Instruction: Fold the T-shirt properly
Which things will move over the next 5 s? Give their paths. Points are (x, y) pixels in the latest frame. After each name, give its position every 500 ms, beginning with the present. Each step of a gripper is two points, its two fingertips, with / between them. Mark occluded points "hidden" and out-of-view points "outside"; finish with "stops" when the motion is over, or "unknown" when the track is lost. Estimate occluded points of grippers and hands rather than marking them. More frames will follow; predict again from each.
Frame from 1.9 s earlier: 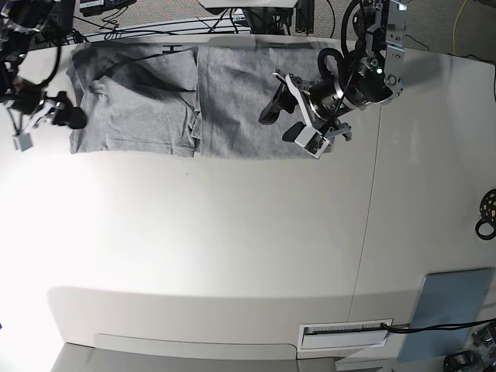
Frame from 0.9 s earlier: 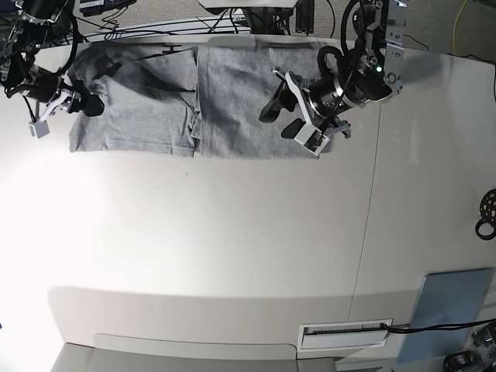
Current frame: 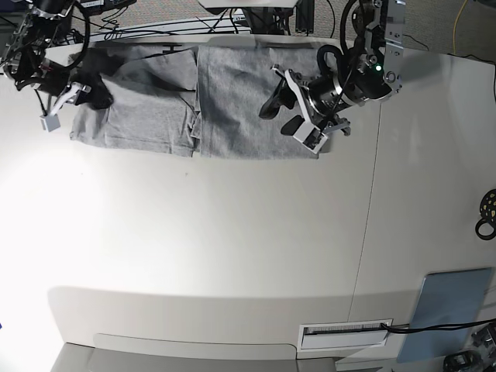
grey printed T-shirt: (201, 101) (171, 102) (212, 102) (221, 102) (230, 102) (236, 102) (236, 102) (238, 102) (252, 100) (265, 99) (271, 99)
robot's left gripper: (282, 133)/(263, 118) (291, 117)/(273, 103) (290, 109)/(272, 98) (290, 110)/(272, 98) (290, 110)/(272, 98) (313, 115)/(294, 103) (283, 95)/(265, 79) (268, 87)/(248, 76) (286, 82)/(284, 80) (338, 74)/(329, 69) (345, 128)/(325, 116)
robot's right gripper: (112, 98)/(110, 98) (85, 119)/(83, 120) (185, 123)/(182, 125) (276, 112)/(273, 115) (291, 102)/(278, 115) (300, 105)/(287, 120) (131, 160)/(113, 165) (70, 139)/(52, 140) stops

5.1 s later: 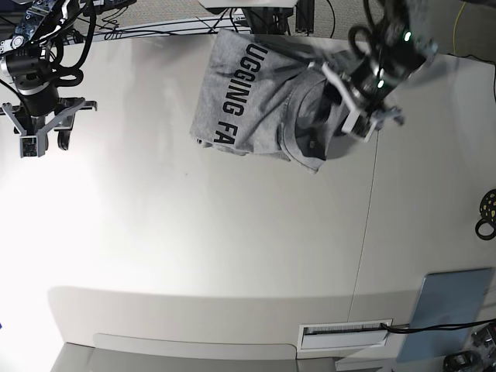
grey printed T-shirt: (271, 99) (274, 100) (298, 118) (298, 118) (297, 118) (300, 117) (307, 115) (310, 115) (311, 115) (312, 121) (315, 146)
robot's left gripper: (334, 135)/(315, 125) (321, 164)/(304, 159) (351, 189)/(349, 189) (372, 169)/(355, 164) (379, 108)/(363, 103) (367, 99)/(365, 98) (401, 105)/(399, 105) (400, 107)/(397, 106) (351, 88)/(351, 88) (319, 72)/(319, 72) (348, 128)/(348, 128)
robot's right gripper: (71, 139)/(53, 139) (71, 137)/(54, 137) (71, 137)/(54, 137) (71, 137)/(54, 137) (71, 137)/(54, 137) (71, 137)/(54, 137) (75, 138)/(58, 139) (86, 145)/(71, 147) (186, 168)/(185, 169) (251, 158)/(251, 159) (240, 144)/(239, 144)

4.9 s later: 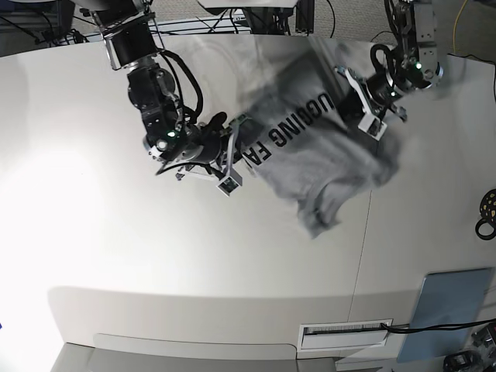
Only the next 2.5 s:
grey printed T-shirt: (319, 144) (301, 156) stops
robot's left gripper: (345, 117)/(345, 117) (347, 163)/(346, 163) (402, 113)/(402, 113) outside outside unknown
robot's right gripper: (238, 149)/(237, 149) (246, 117)/(245, 117) (113, 93)/(113, 93) outside outside unknown

